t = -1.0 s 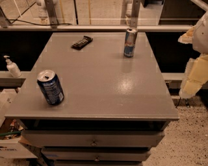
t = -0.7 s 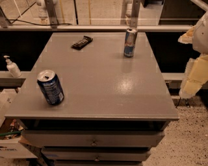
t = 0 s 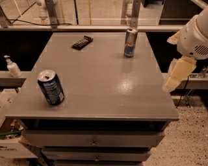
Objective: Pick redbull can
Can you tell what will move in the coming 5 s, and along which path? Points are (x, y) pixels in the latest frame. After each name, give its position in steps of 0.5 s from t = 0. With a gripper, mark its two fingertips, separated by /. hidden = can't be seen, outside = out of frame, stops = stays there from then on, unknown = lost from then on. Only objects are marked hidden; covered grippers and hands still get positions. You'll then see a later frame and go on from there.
robot gripper: (166, 89)/(168, 41) (155, 81)/(164, 38) (144, 72)/(159, 36) (136, 65)/(156, 35) (135, 63)/(155, 35) (133, 60)/(155, 36) (133, 59)/(155, 36) (133, 74)/(149, 48) (133, 86)/(144, 56) (134, 87)/(144, 57) (135, 89)/(144, 58)

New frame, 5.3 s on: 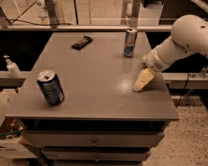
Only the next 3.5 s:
robot gripper: (136, 89)/(144, 58) (135, 83)/(146, 52) (136, 70)/(152, 41) (131, 63)/(150, 37) (127, 56)/(147, 34) (125, 52)/(141, 35) (124, 48)/(134, 36) (123, 44)/(130, 36)

